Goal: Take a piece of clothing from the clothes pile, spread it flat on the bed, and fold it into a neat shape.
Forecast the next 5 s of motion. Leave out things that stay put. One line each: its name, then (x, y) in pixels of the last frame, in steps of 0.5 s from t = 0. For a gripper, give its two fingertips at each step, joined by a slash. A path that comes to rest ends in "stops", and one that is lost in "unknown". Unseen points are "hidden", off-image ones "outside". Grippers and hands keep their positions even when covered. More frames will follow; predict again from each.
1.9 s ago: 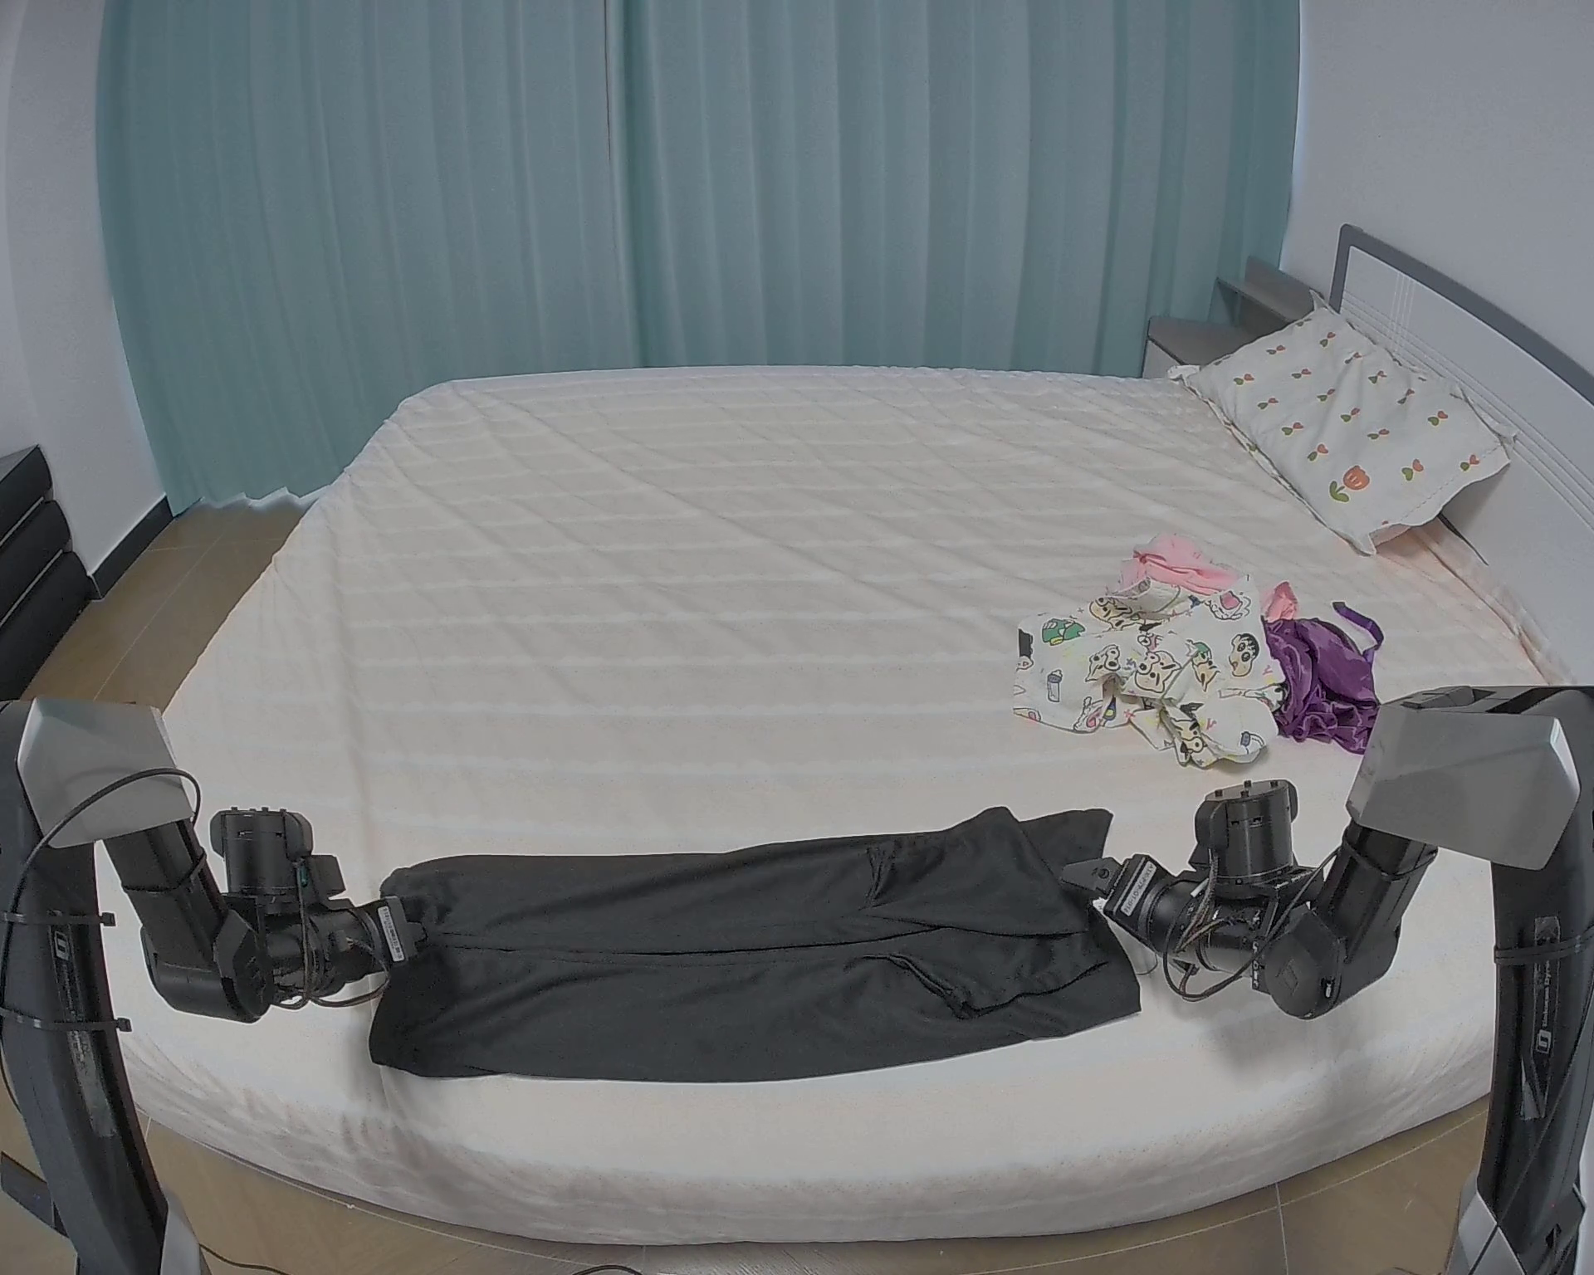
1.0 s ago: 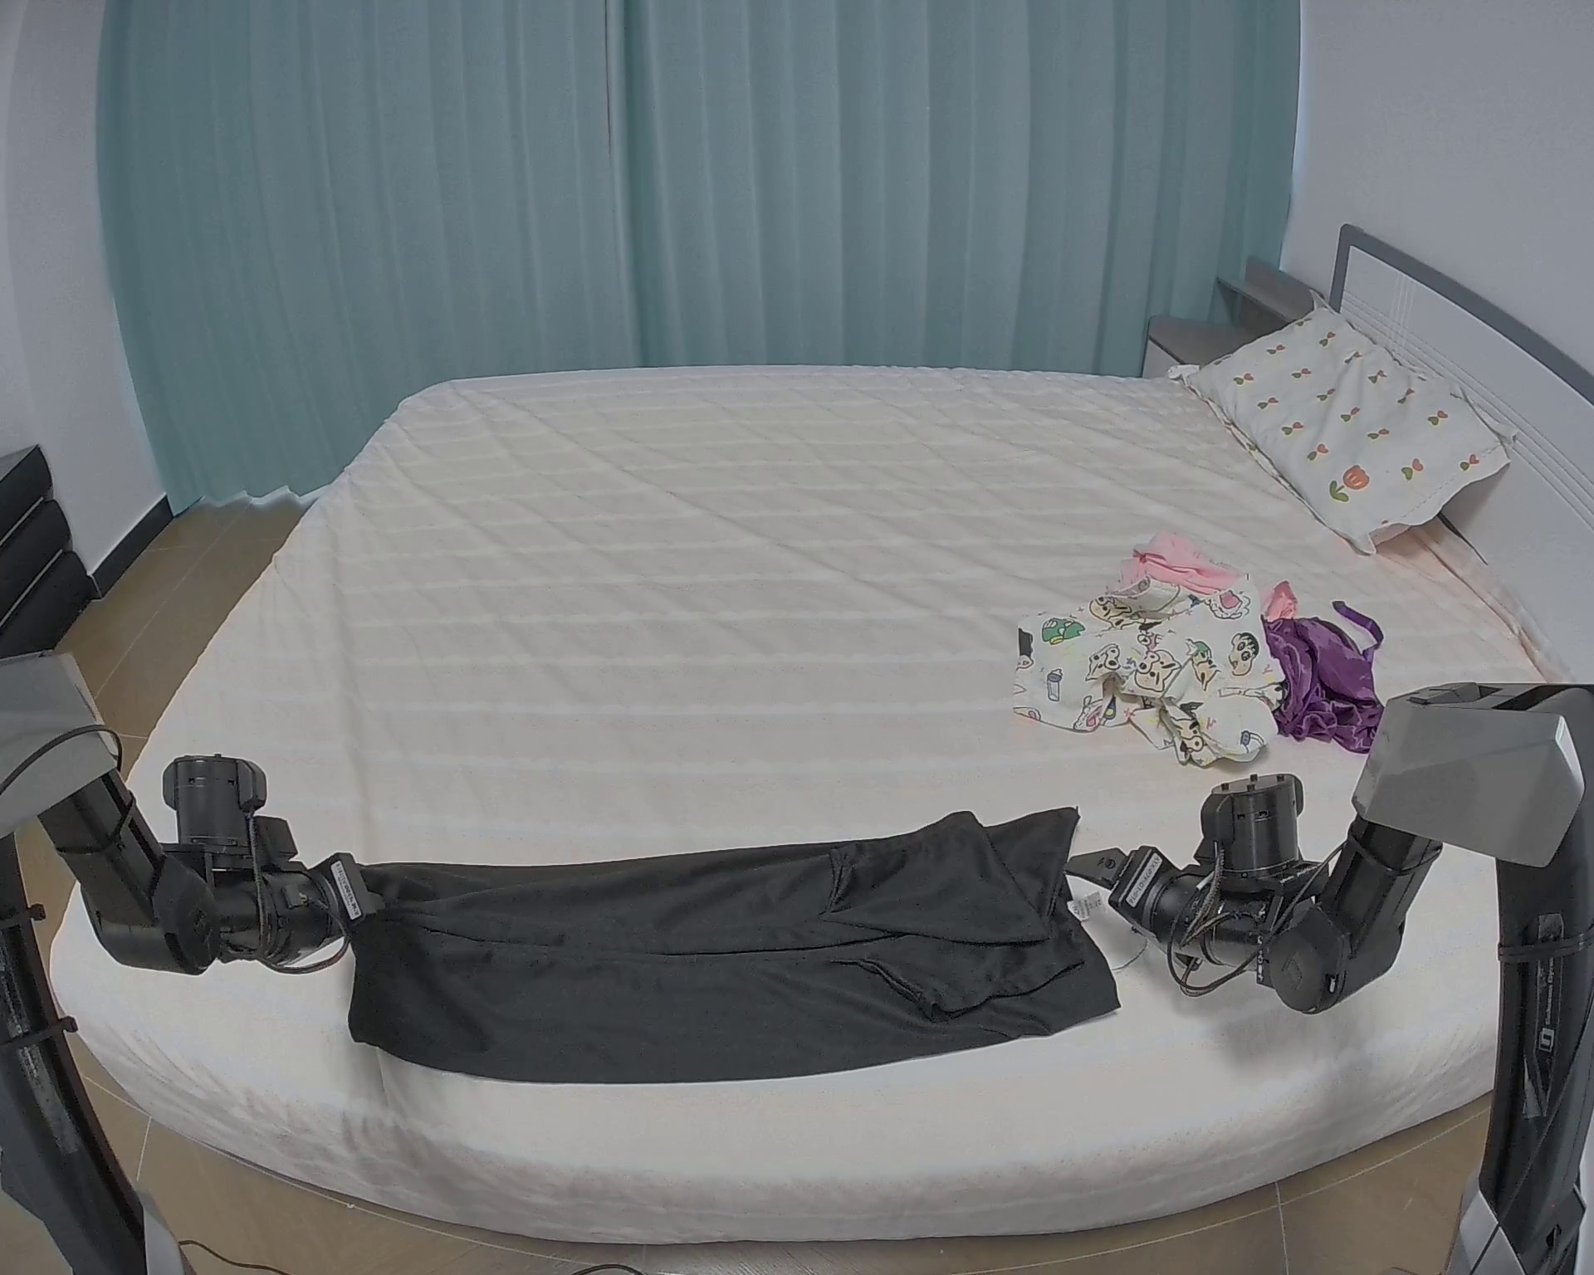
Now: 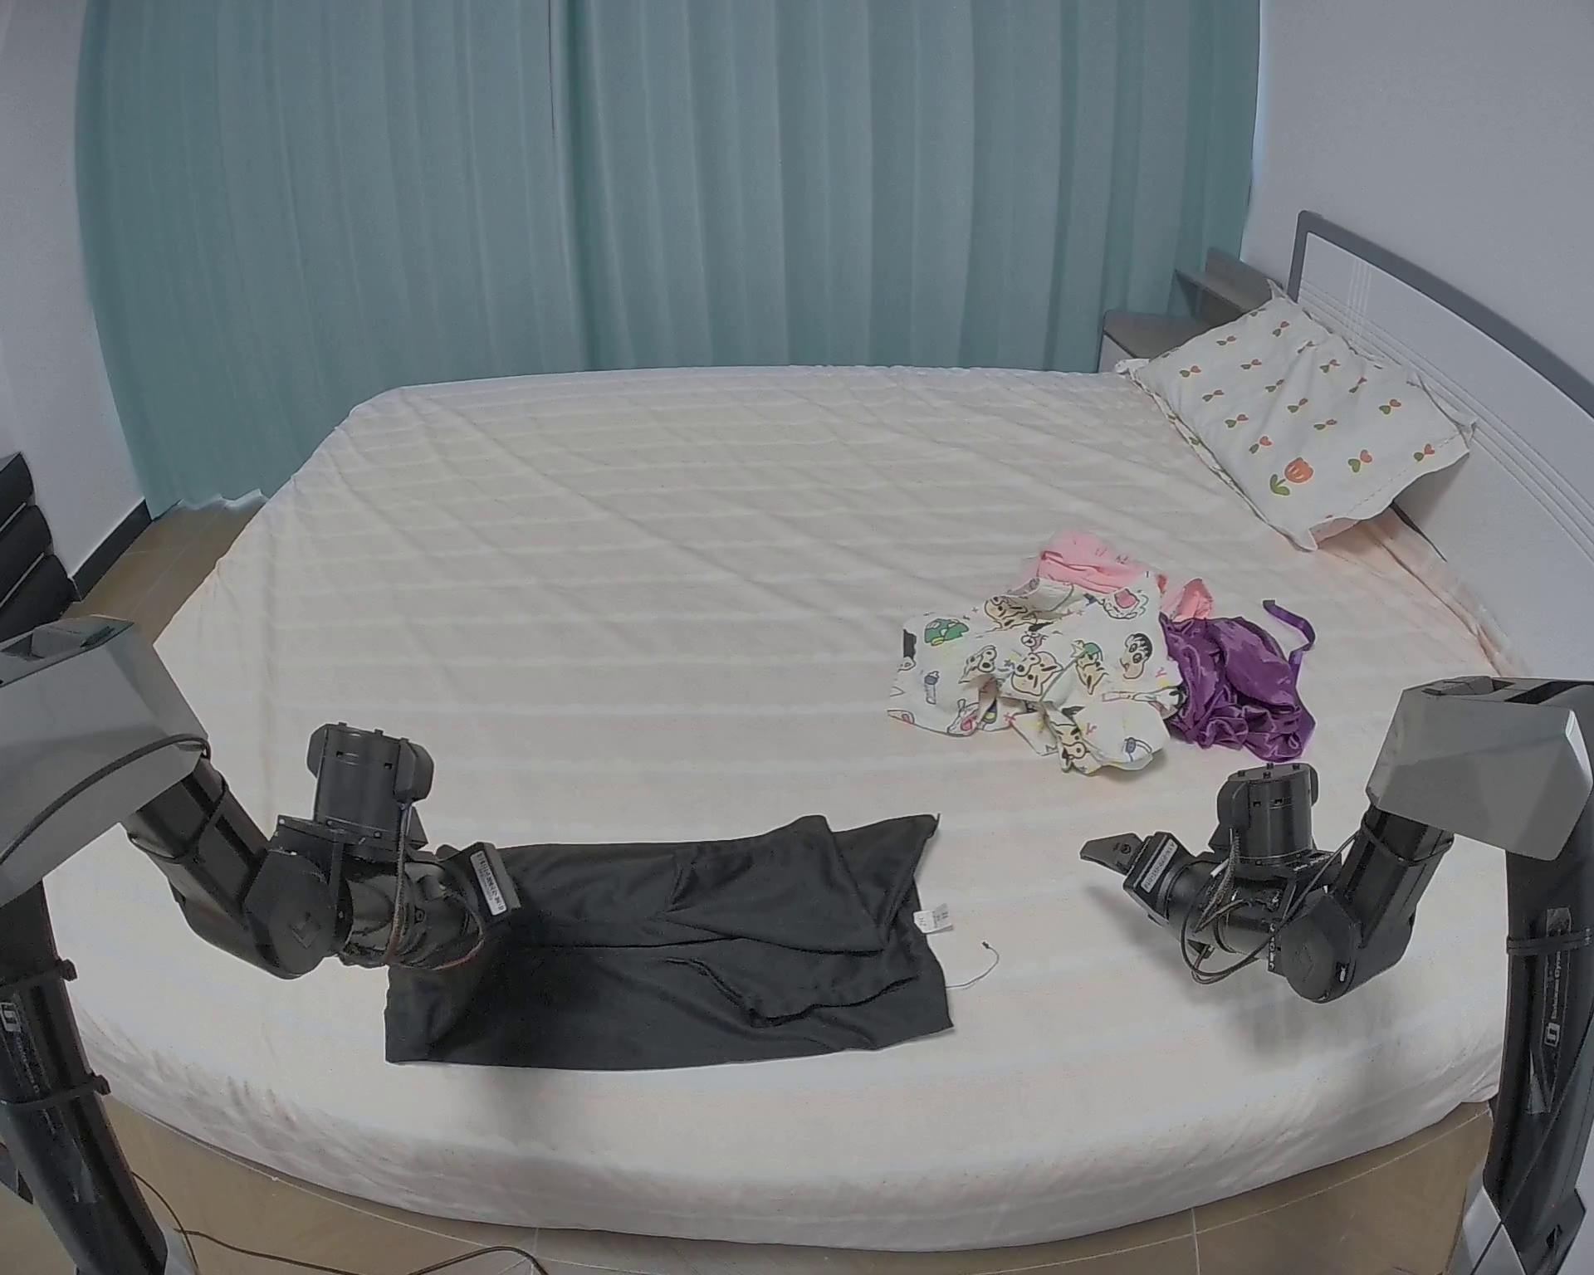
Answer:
black trousers: (673, 949) (598, 941) (560, 929) (560, 926) (562, 913) (564, 899) (598, 894) (675, 899) (792, 904) (857, 916) (857, 918)
robot's left gripper: (495, 909)/(503, 906) (560, 888)/(568, 884) (608, 864)/(615, 859) (610, 895)/(702, 830) (592, 913)/(681, 835) (535, 939)/(604, 850) (482, 932)/(537, 837) (445, 917)/(490, 821) stops
robot's right gripper: (1089, 848)/(1153, 909) (1089, 849)/(1153, 910) (1087, 852)/(1151, 912) (1085, 855)/(1150, 915) (1086, 858)/(1150, 917) (1081, 861)/(1147, 920) (1071, 852)/(1136, 910) (1031, 837)/(1102, 894) (887, 810)/(972, 864) (830, 837)/(924, 882) (812, 855)/(911, 888)

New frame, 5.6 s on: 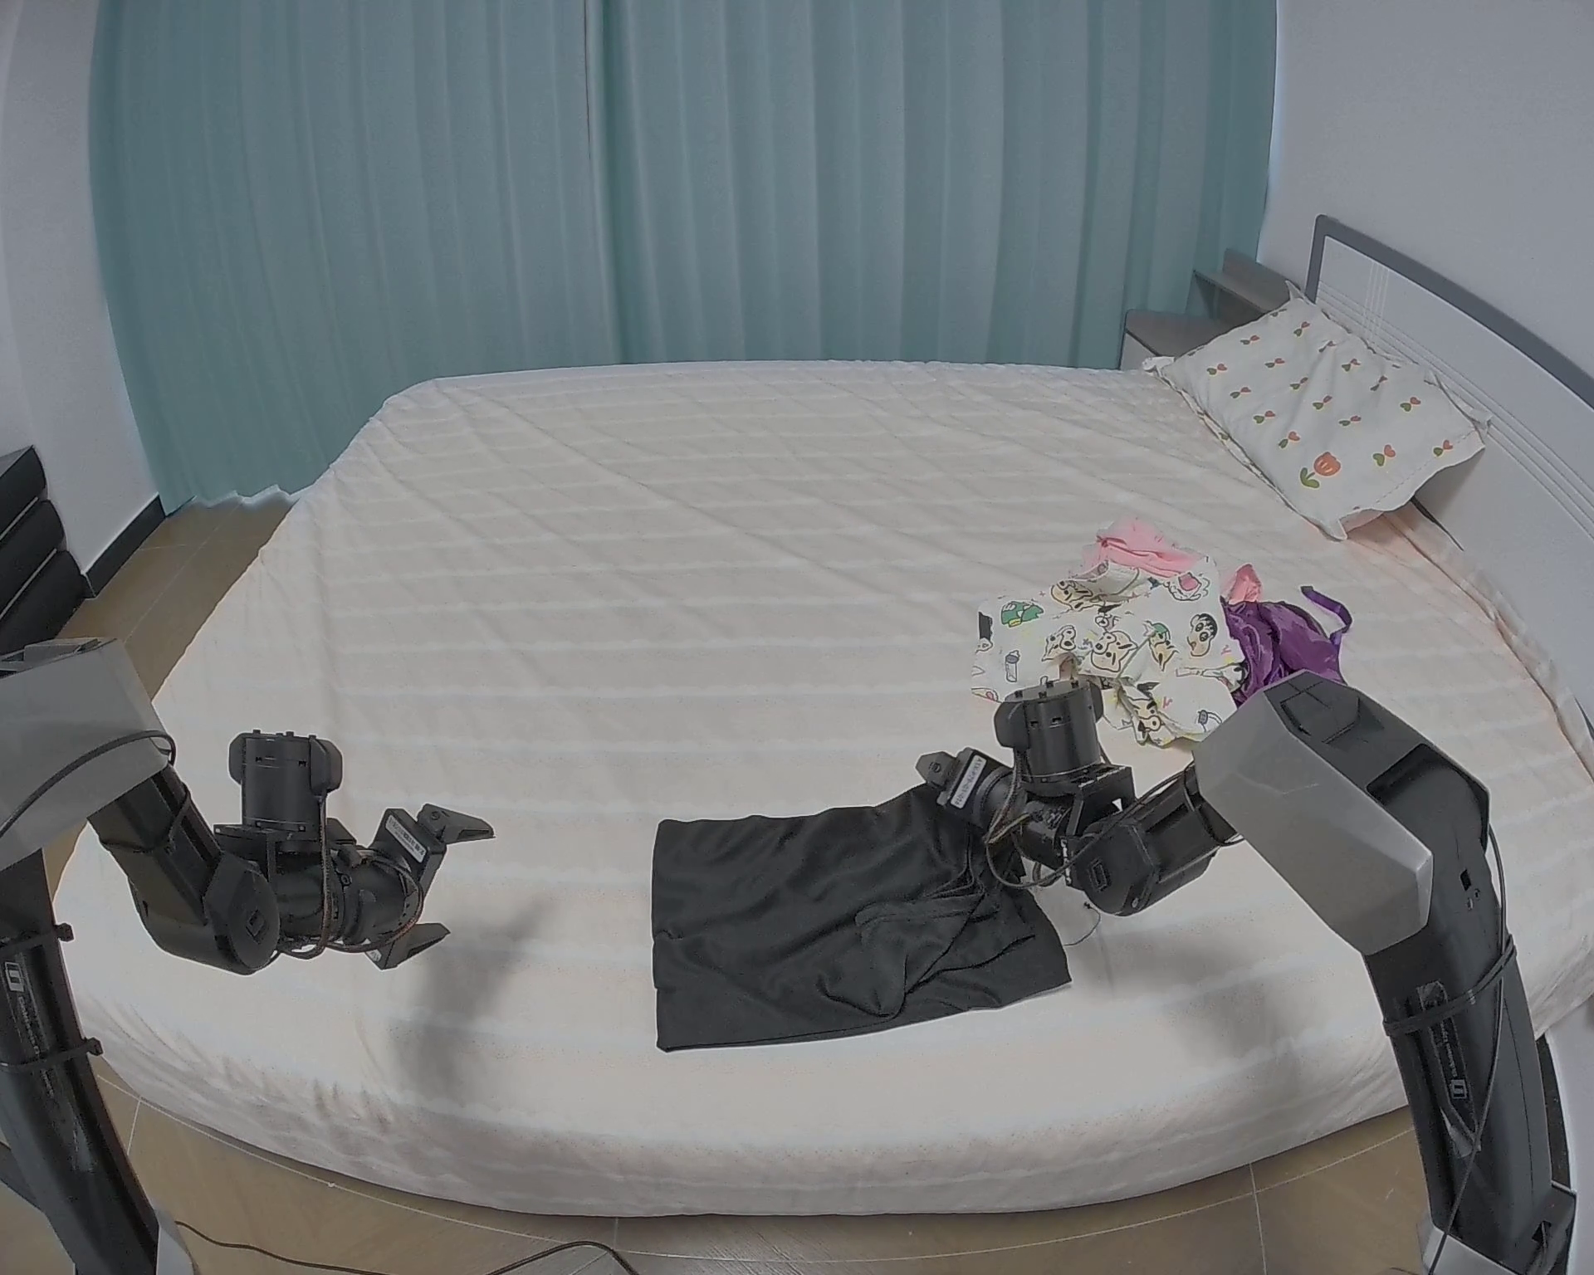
robot's right gripper: (925, 762)/(1010, 807) (932, 755)/(1020, 793) (903, 792)/(975, 810) (988, 791)/(992, 792) (1011, 790)/(1015, 792) (973, 769)/(1058, 798) (895, 894)/(999, 896) (906, 925)/(960, 917) (988, 944)/(994, 943) (985, 985)/(1082, 981) (975, 922)/(1087, 926)

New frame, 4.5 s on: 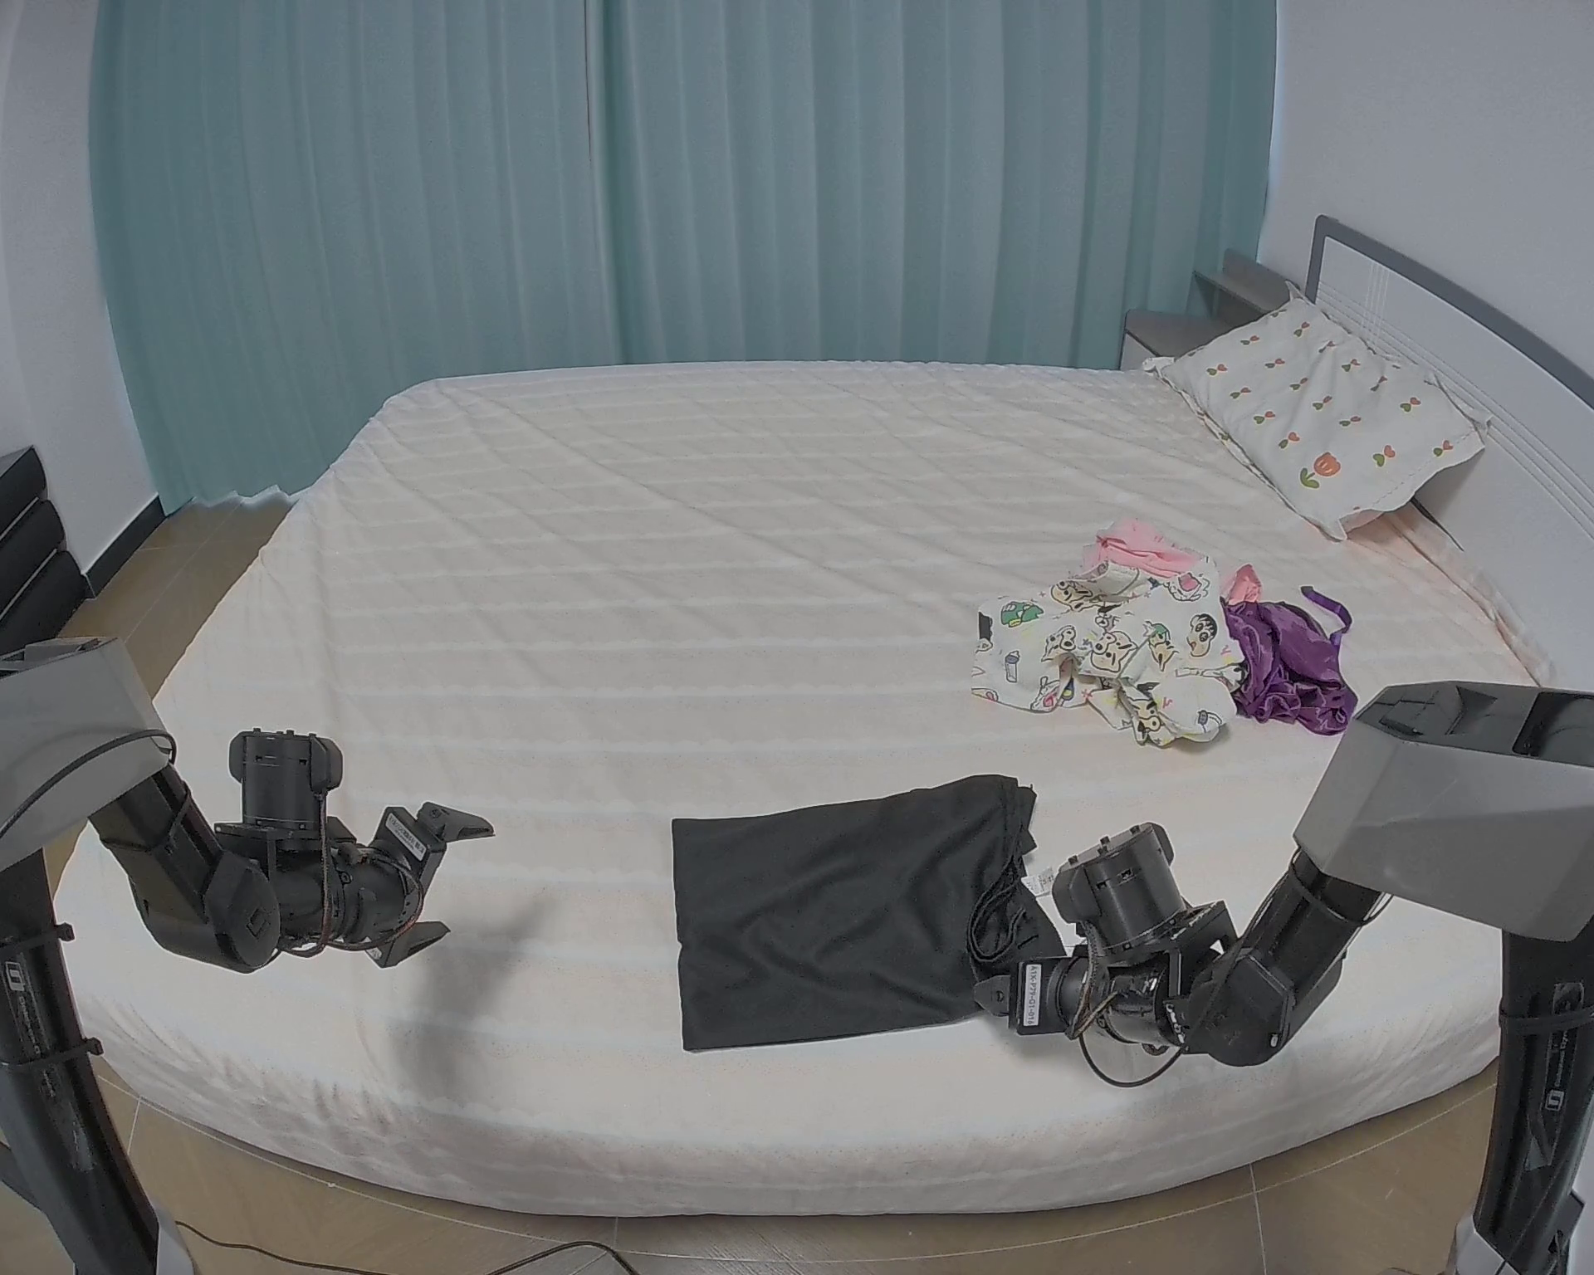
black trousers: (867, 914) (867, 914) (871, 915) (876, 916) (879, 917) (879, 919) (879, 919) (880, 935) (882, 962) (884, 997) (884, 998)
robot's right gripper: (985, 985)/(1082, 981) (975, 922)/(1087, 926) (985, 940)/(1095, 933) (1070, 964)/(1177, 958) (1020, 923)/(1123, 935) (1048, 961)/(1058, 962) (1050, 973)/(1080, 975) (1005, 851)/(1098, 884) (983, 777)/(1062, 829) (1020, 832)/(1029, 838) (1047, 824)/(1051, 827)

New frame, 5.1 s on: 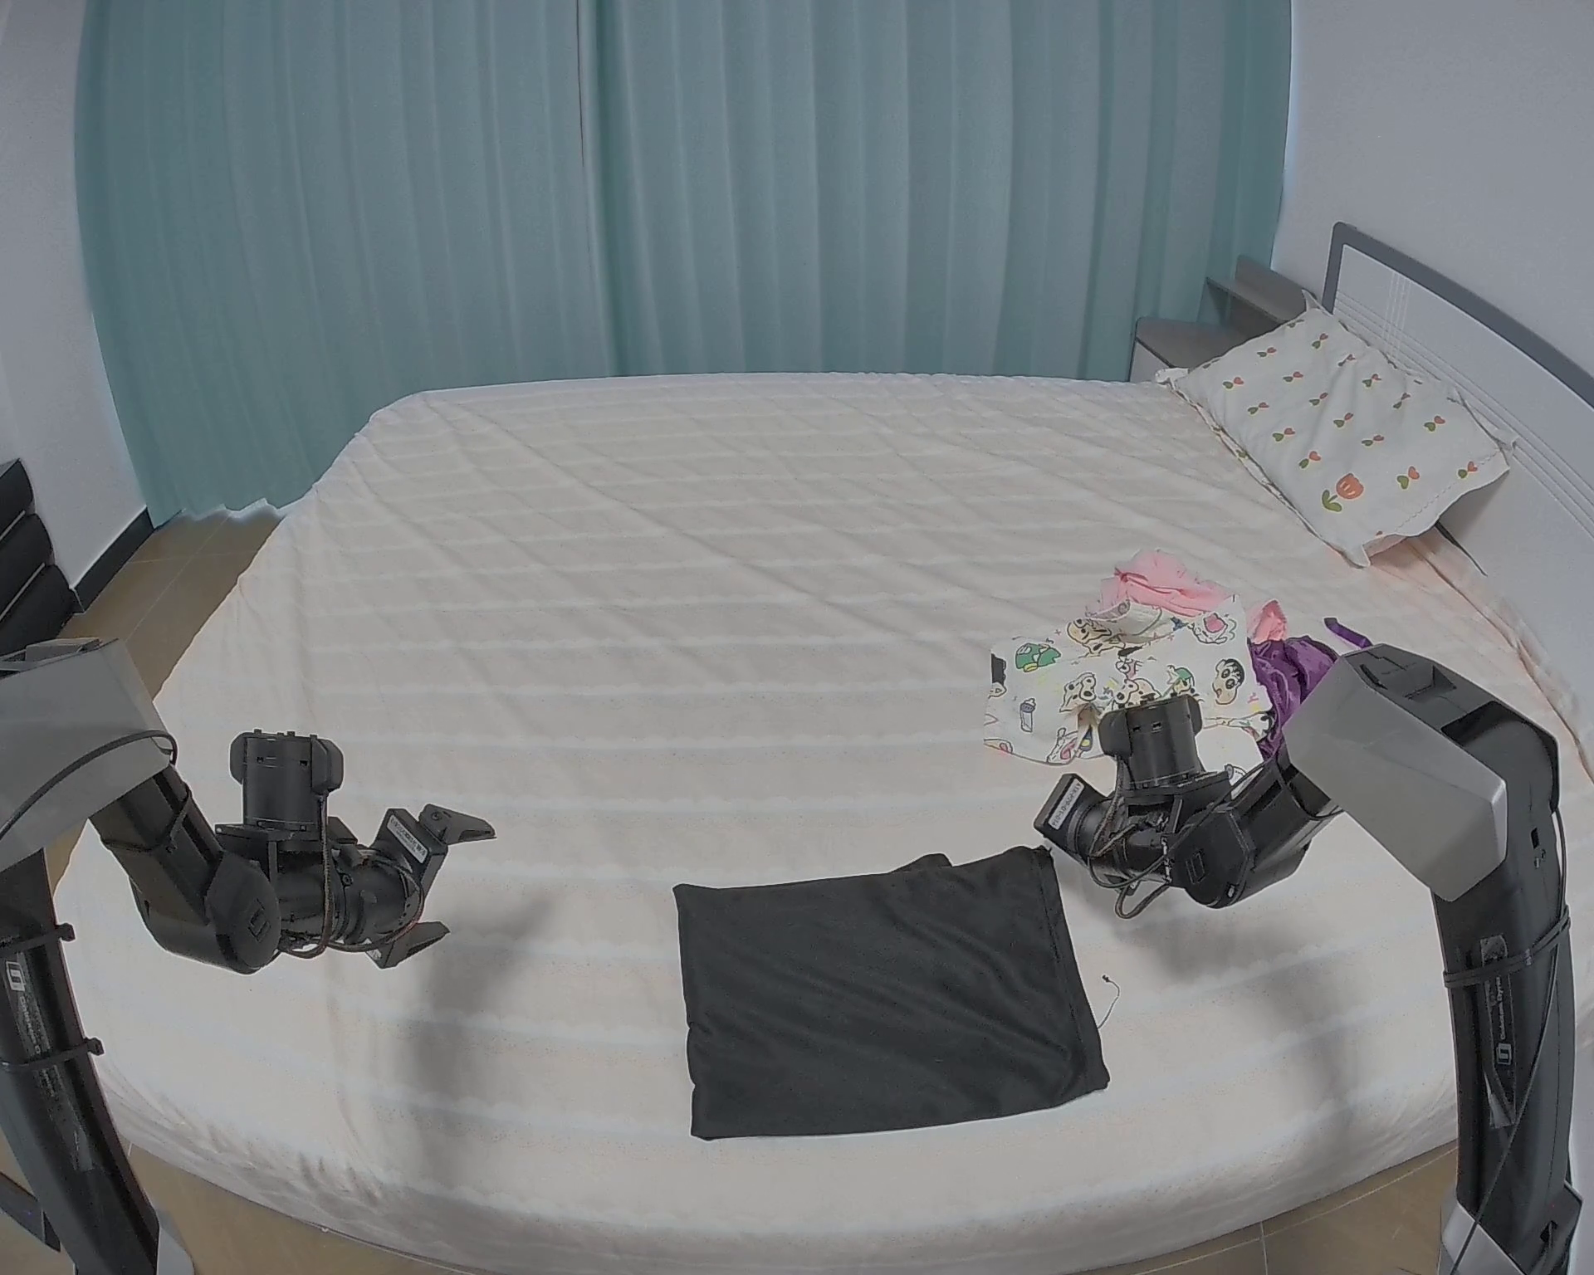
robot's left gripper: (443, 926)/(487, 832) (443, 927)/(487, 833) (443, 926)/(487, 832) (443, 927)/(488, 833) (443, 927)/(488, 833) (462, 933)/(512, 843) (478, 945)/(531, 857) stops
robot's right gripper: (1050, 827)/(1054, 830) (1020, 821)/(1068, 859) (1009, 841)/(1038, 865) (1036, 843)/(1040, 846) (1011, 821)/(1076, 876) (1016, 883)/(1098, 917) (964, 960)/(1049, 963) (928, 966)/(1011, 966) (946, 980)/(959, 980) (962, 978)/(973, 979) (984, 971)/(995, 973)

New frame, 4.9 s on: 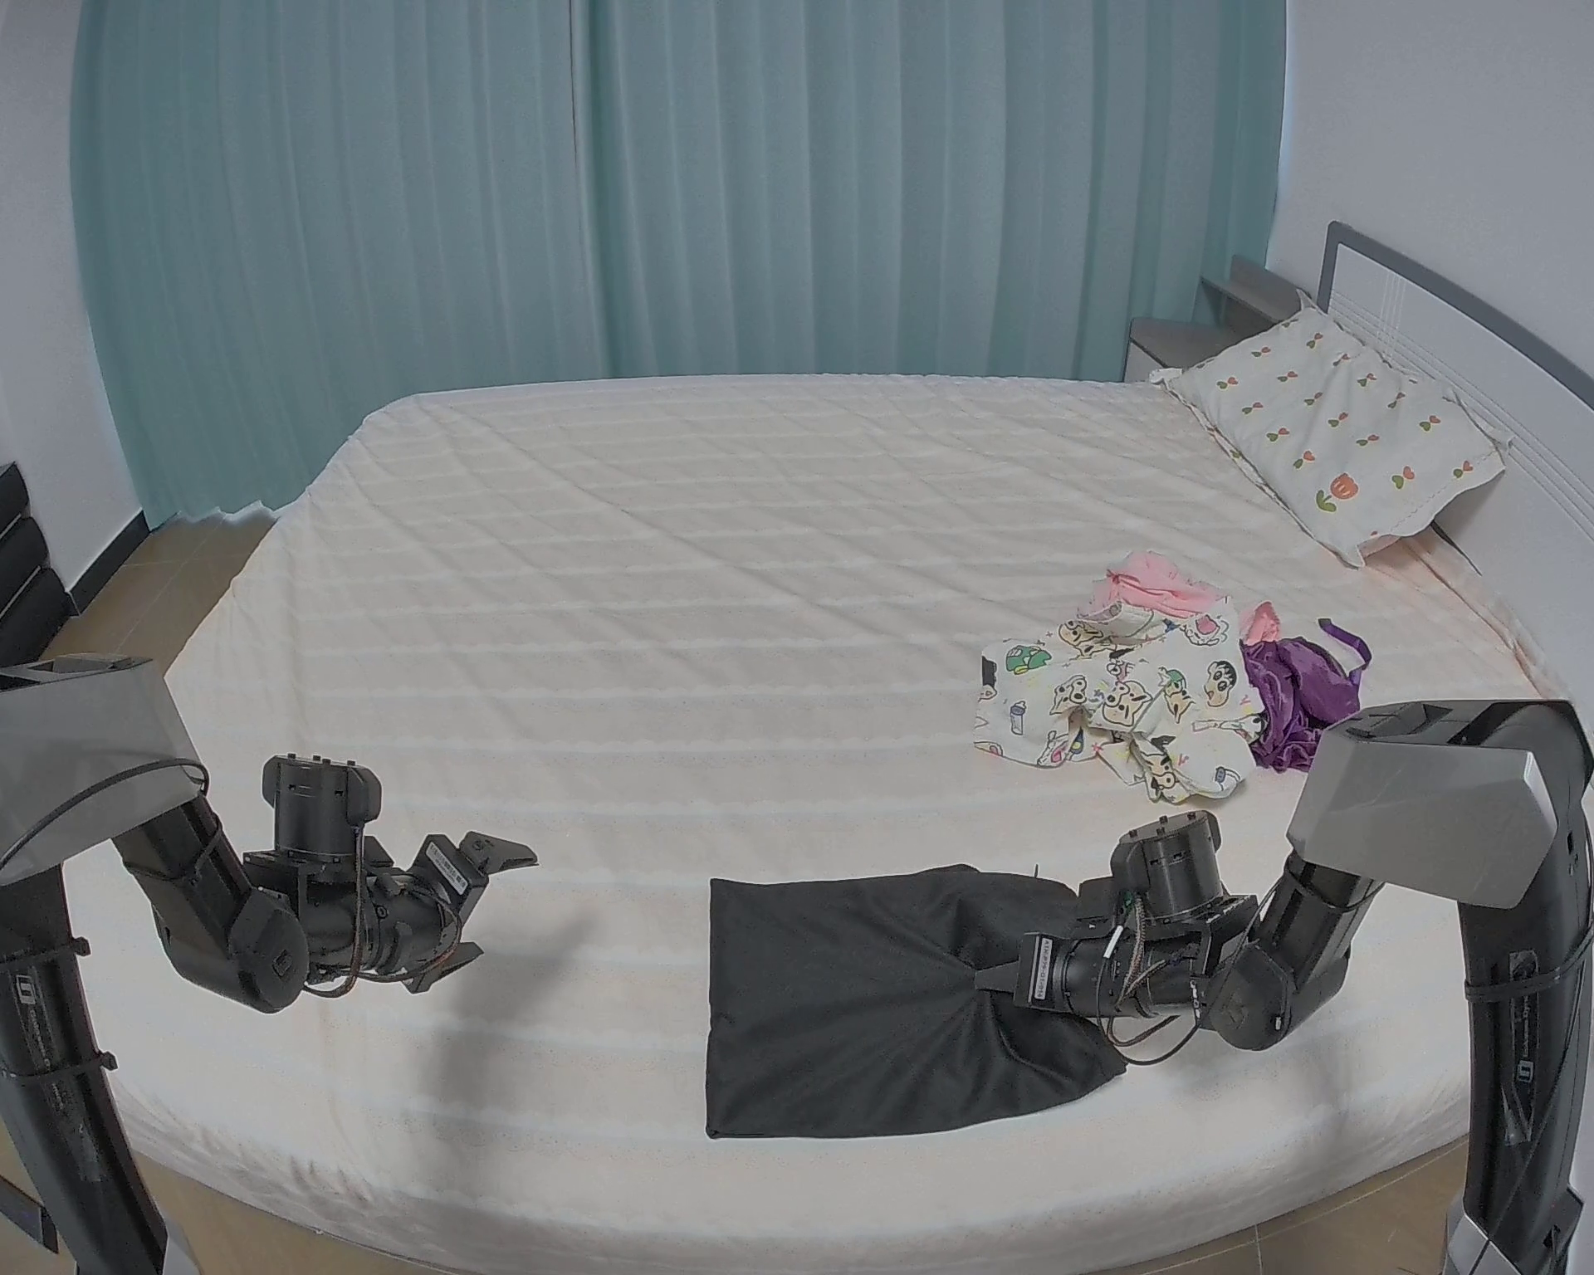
black trousers: (909, 1004) (927, 1004) (941, 1006) (932, 1009) (909, 1033) (909, 1033) (914, 1026) (912, 1026) (907, 961) (907, 946) (915, 952)
robot's right gripper: (982, 974)/(993, 976) (1004, 977)/(1014, 979) (1023, 983)/(1033, 985) (1015, 985)/(1039, 989) (1036, 934)/(1111, 953) (1060, 933)/(1093, 947) (1091, 897)/(1095, 900) (1072, 906)/(1143, 930) (1056, 996)/(1129, 996) (1078, 1018)/(1090, 1017) (1103, 1037)/(1108, 1036)

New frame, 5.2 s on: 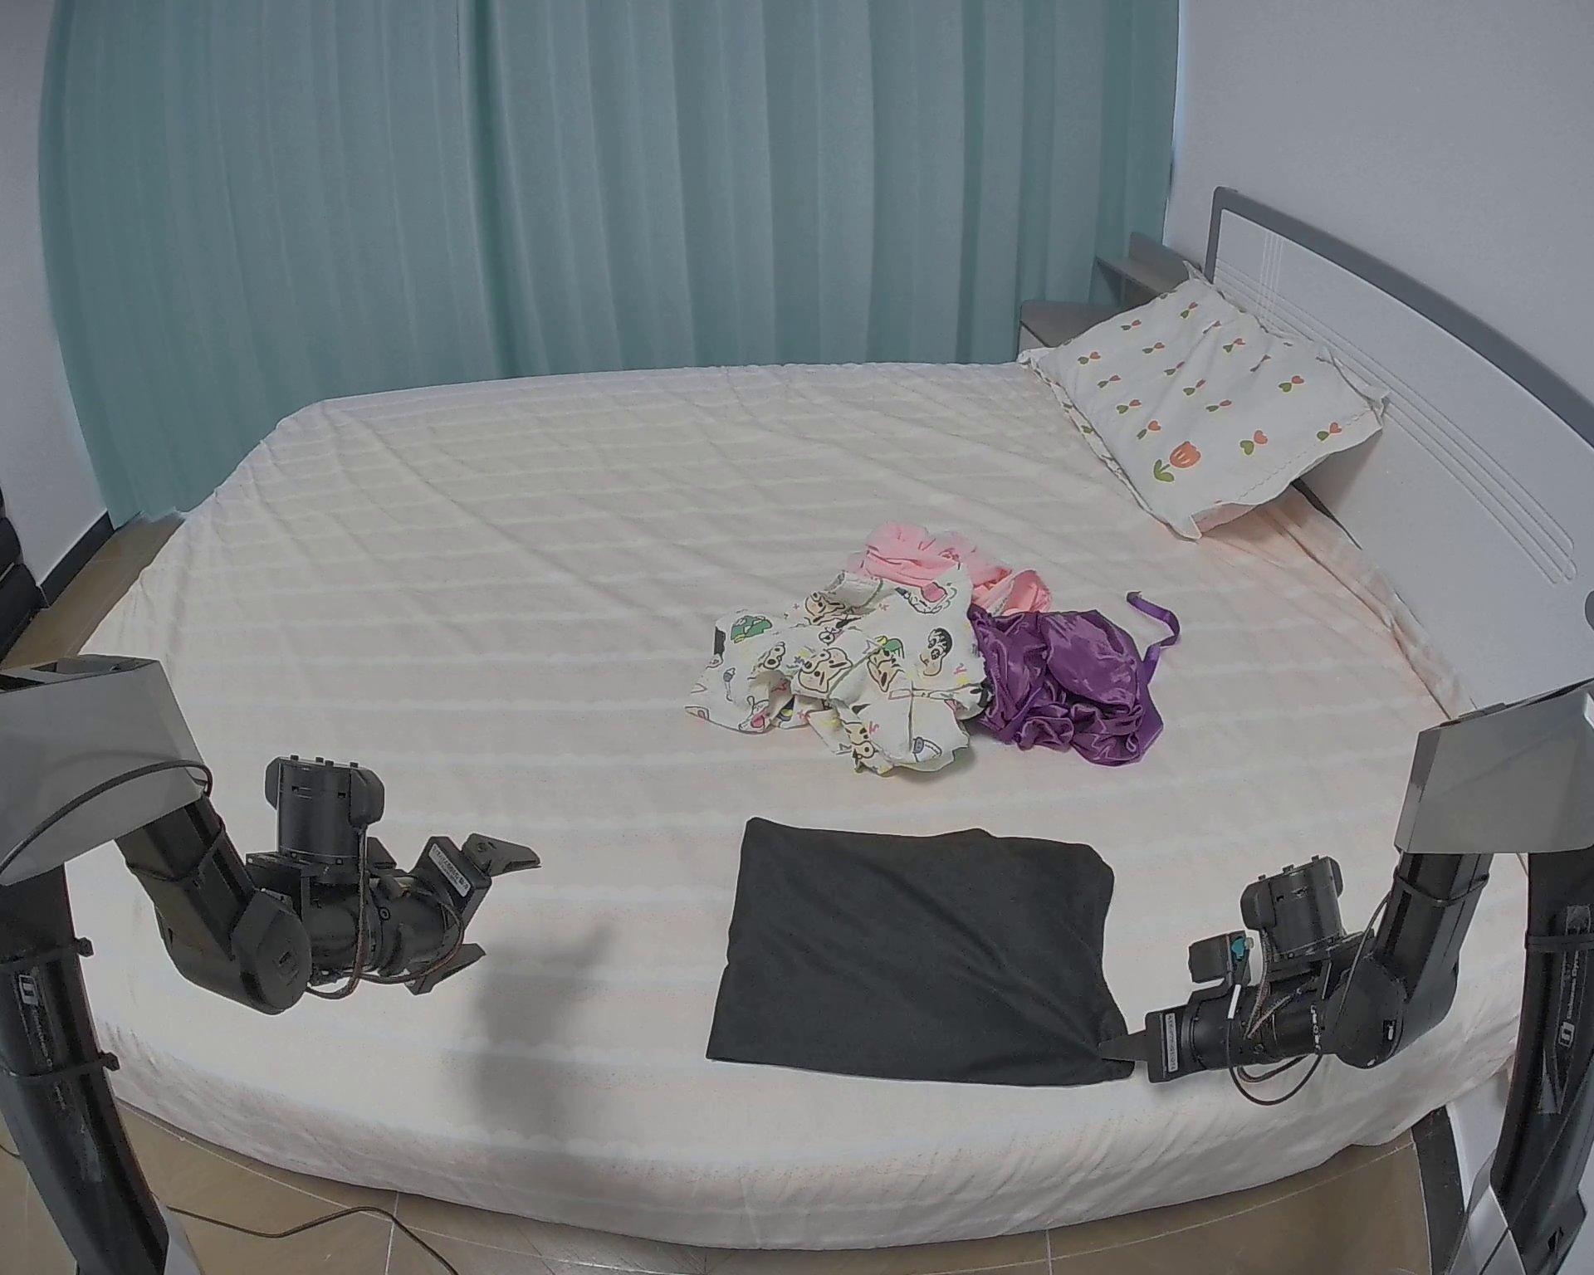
robot's left gripper: (481, 949)/(534, 861) (481, 949)/(534, 860) (482, 949)/(536, 861) (482, 950)/(536, 863) (482, 951)/(536, 863) (482, 951)/(536, 863) (472, 907)/(526, 820) (379, 846)/(443, 766) (230, 899)/(276, 840) (145, 1031)/(185, 1042) (52, 1048)/(135, 1065)
robot's right gripper: (1104, 1046)/(1119, 1043) (1076, 946)/(1148, 967) (1058, 870)/(1117, 909) (1096, 875)/(1100, 878) (1104, 866)/(1116, 875) (1079, 846)/(1142, 892) (1147, 788)/(1209, 842) (1278, 776)/(1341, 820) (1398, 875)/(1455, 886) (1450, 1074)/(1509, 1024) (1494, 1077)/(1571, 1017)

